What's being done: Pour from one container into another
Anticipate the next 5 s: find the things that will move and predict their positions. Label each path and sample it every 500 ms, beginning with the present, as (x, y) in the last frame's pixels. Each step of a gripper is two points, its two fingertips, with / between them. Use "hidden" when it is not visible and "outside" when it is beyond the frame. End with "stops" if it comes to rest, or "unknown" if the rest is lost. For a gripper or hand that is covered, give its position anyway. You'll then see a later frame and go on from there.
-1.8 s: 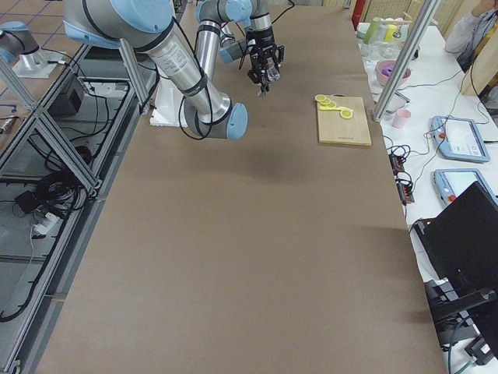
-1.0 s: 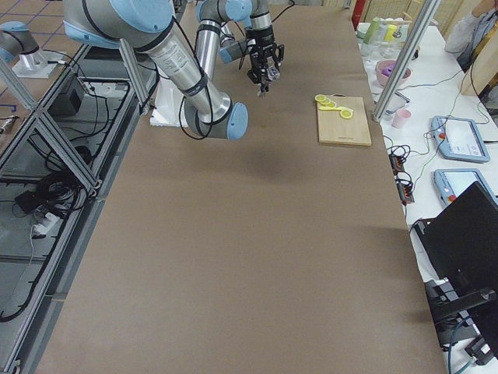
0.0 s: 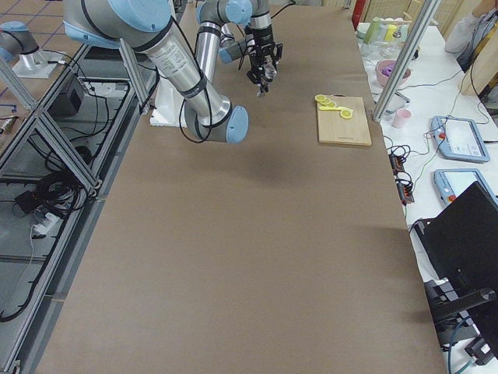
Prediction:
small clear glass cup: (269, 72) (274, 79) (279, 92) (284, 108) (288, 123) (293, 138) (298, 152) (302, 165) hidden hidden hidden
steel double-cone jigger: (261, 86) (261, 86) hidden hidden hidden hidden hidden (280, 57) (277, 60) (274, 64) (276, 65)
robot's left gripper: (268, 91)/(264, 92) (268, 91)/(264, 92) (269, 91)/(265, 92) (277, 89)/(273, 90) (285, 83)/(282, 84) (290, 73)/(287, 75) (295, 60)/(293, 62) (284, 57)/(283, 59) (278, 58)/(278, 60) (280, 65)/(279, 67) (283, 68)/(282, 71)
robot's right gripper: (265, 76)/(275, 72) (268, 85)/(278, 81) (274, 96)/(285, 93) (277, 111)/(288, 108) (281, 126)/(293, 123) (288, 142)/(301, 140) (293, 156)/(305, 155) (292, 165)/(305, 164) (293, 172)/(305, 172) (291, 180)/(303, 179) (286, 184)/(298, 183)

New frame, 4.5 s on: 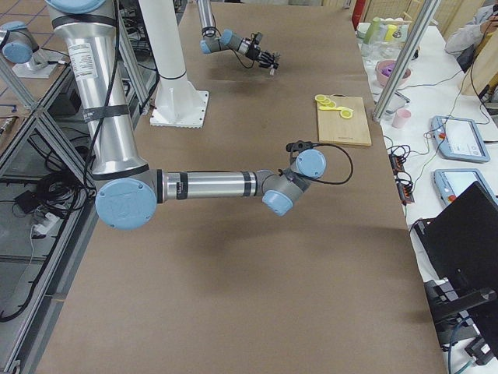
robot's right gripper: (290, 181)/(302, 179) (286, 184)/(298, 183) (287, 183)/(300, 183) (292, 179)/(305, 180) (296, 168)/(308, 169) (294, 159)/(306, 162) (290, 161)/(300, 165) (288, 169)/(298, 173) (285, 177)/(295, 182) (283, 181)/(293, 186) (282, 182)/(292, 187)

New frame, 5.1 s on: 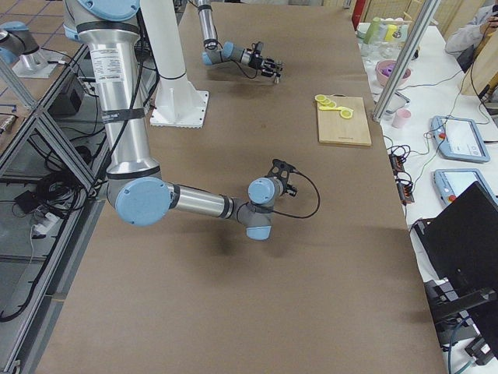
robot's left gripper: (284, 70)/(282, 75) (281, 66)/(278, 76) (271, 61)/(266, 70) (267, 55)/(261, 63) (268, 51)/(260, 59) (277, 47)/(268, 55) (280, 49)/(271, 56) (280, 45)/(274, 51) (290, 28)/(290, 32) (293, 14)/(297, 18) (293, 8)/(295, 13)
robot's right gripper: (282, 182)/(292, 187) (281, 183)/(291, 188) (281, 184)/(291, 188) (280, 183)/(291, 188) (276, 181)/(294, 190) (274, 180)/(293, 188) (278, 174)/(298, 182) (291, 179)/(311, 190) (306, 197)/(323, 213) (316, 215)/(327, 237) (303, 232)/(302, 258)

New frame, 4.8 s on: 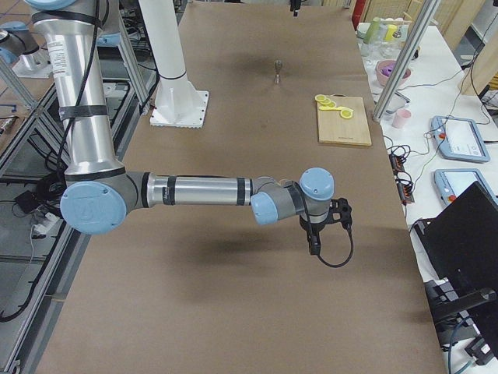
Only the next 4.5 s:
robot's left gripper: (293, 12)/(296, 17) outside/(285, 2) outside outside stops
robot's right gripper: (309, 226)/(313, 251) (298, 239)/(293, 265) (298, 246)/(292, 273) (300, 240)/(296, 267) (292, 243)/(291, 271) stops

